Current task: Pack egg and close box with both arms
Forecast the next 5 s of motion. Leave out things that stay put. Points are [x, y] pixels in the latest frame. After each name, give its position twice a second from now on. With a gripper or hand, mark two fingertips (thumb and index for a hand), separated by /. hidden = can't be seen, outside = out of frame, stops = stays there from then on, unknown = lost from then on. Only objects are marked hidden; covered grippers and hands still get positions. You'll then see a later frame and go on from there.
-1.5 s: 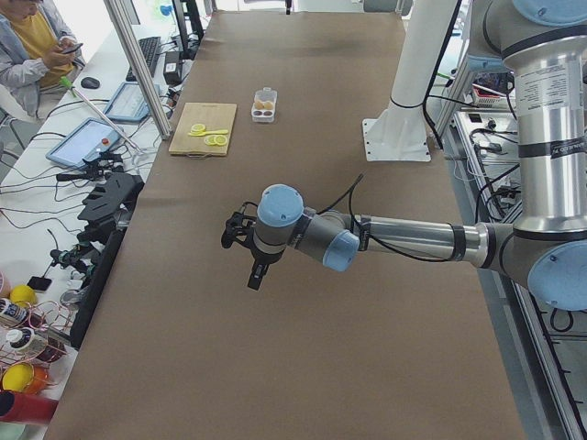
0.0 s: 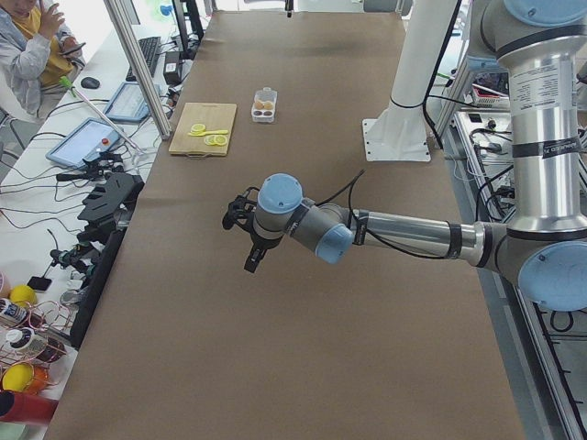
hand on the left: [47, 10]/[58, 4] [53, 26]/[63, 25] [59, 42]/[69, 46] [61, 49]/[71, 54] stops
robot's left gripper: [252, 266]/[267, 239] [248, 212]/[264, 193] [259, 193]/[273, 180] [270, 195]/[282, 185] [275, 198]/[286, 189] [275, 199]/[285, 191] [276, 200]/[286, 191] [278, 201]/[288, 192] stops

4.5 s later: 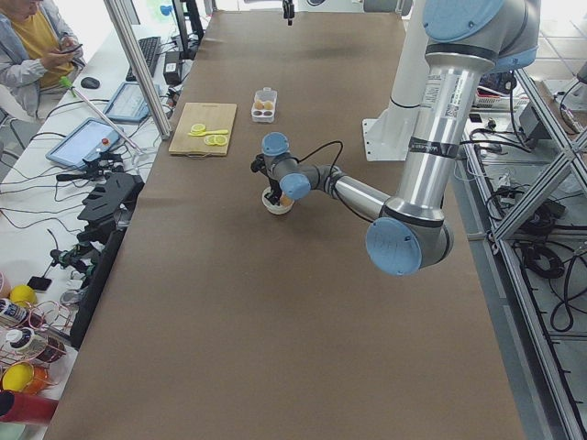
brown egg: [286, 199] hidden hidden hidden hidden hidden [278, 100] [277, 95] [276, 89] [272, 95] [267, 103]
robot's left gripper: [277, 204]/[287, 195] [279, 203]/[286, 195] [278, 187]/[285, 179] [271, 146]/[278, 138] [267, 117]/[274, 109] [271, 106]/[277, 98] [276, 103]/[283, 96] [275, 101]/[283, 97] [273, 93]/[280, 90] [267, 95]/[274, 92] [264, 104]/[271, 101]

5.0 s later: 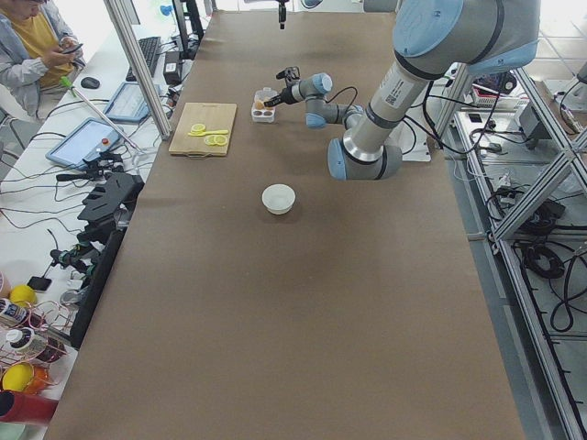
robot's left gripper: [264, 104]/[271, 101] [262, 106]/[268, 103] [259, 107]/[266, 103] [261, 108]/[267, 104] [260, 107]/[267, 103] [255, 104]/[269, 95] [244, 98]/[258, 88] [240, 111]/[253, 97] [247, 122]/[256, 111] [256, 123]/[256, 122] [256, 124]/[256, 124]
robot's right gripper: [282, 30]/[281, 24] [282, 30]/[281, 24] [283, 30]/[281, 24] [283, 30]/[281, 24] [282, 30]/[281, 24] [282, 30]/[281, 24] [272, 33]/[274, 27] [265, 53]/[269, 48] [268, 68]/[270, 61] [269, 71]/[272, 64] [269, 73]/[272, 66]

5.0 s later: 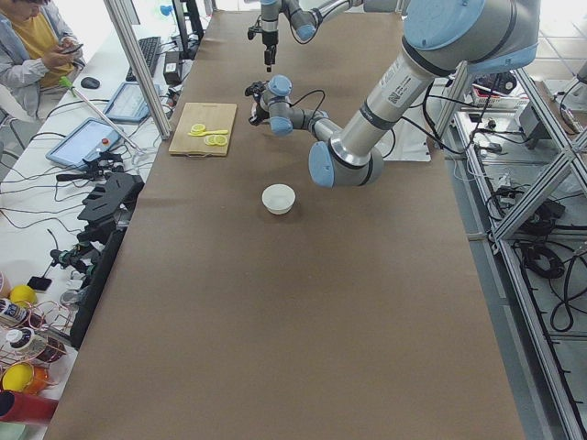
robot's right gripper: [269, 73]/[272, 66] [270, 75]/[274, 68] [269, 80]/[272, 72] [268, 81]/[272, 73] [267, 81]/[271, 73] [267, 84]/[271, 77] [267, 88]/[270, 84] stops

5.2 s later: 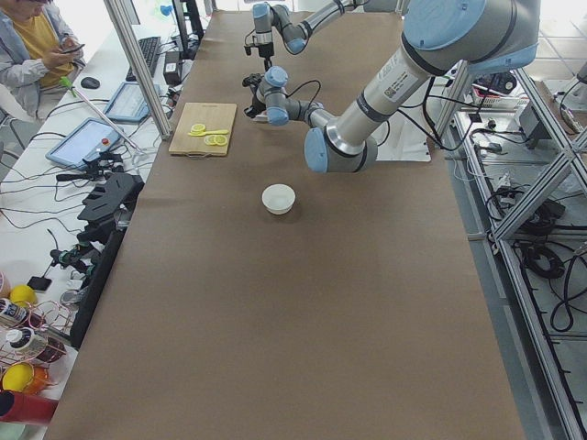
hand on the left: [66, 49]/[76, 52] [66, 48]/[76, 52] [66, 48]/[76, 52] [66, 48]/[76, 51] [66, 48]/[76, 51] [66, 48]/[76, 51] [66, 47]/[76, 52] [65, 47]/[75, 52] [67, 48]/[77, 54] [69, 50]/[79, 57] [74, 57]/[83, 62]
robot's right gripper: [270, 85]/[270, 84] [270, 85]/[270, 85] [267, 87]/[267, 87] [265, 89]/[265, 89] [264, 89]/[264, 89] [262, 88]/[262, 88] [259, 86]/[259, 86] [257, 85]/[257, 85] [255, 85]/[255, 85] stops

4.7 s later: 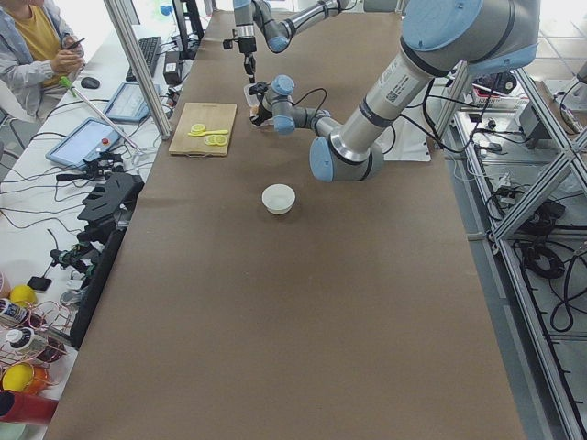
hand on the left: [71, 51]/[80, 58] [77, 63]/[86, 65] [84, 75]/[93, 73] [91, 86]/[99, 81] [91, 85]/[99, 80] [91, 84]/[99, 79] [91, 84]/[99, 79] [91, 84]/[99, 79] [91, 84]/[99, 79] [84, 73]/[93, 71] [73, 53]/[83, 57]
robot's left gripper: [257, 125]/[257, 125] [257, 125]/[257, 125] [257, 124]/[257, 124] [257, 124]/[257, 124] [257, 124]/[257, 124] [258, 123]/[258, 123] [257, 118]/[257, 118] [251, 123]/[251, 123] [228, 146]/[228, 146] [209, 183]/[209, 183] [216, 230]/[216, 230]
robot's right gripper: [252, 84]/[252, 84] [251, 85]/[251, 85] [252, 88]/[252, 88] [254, 93]/[254, 93] [255, 97]/[255, 97] [250, 99]/[250, 99] [243, 79]/[243, 79] [245, 55]/[245, 55] [253, 41]/[253, 41] [265, 33]/[265, 33] [270, 24]/[270, 24]

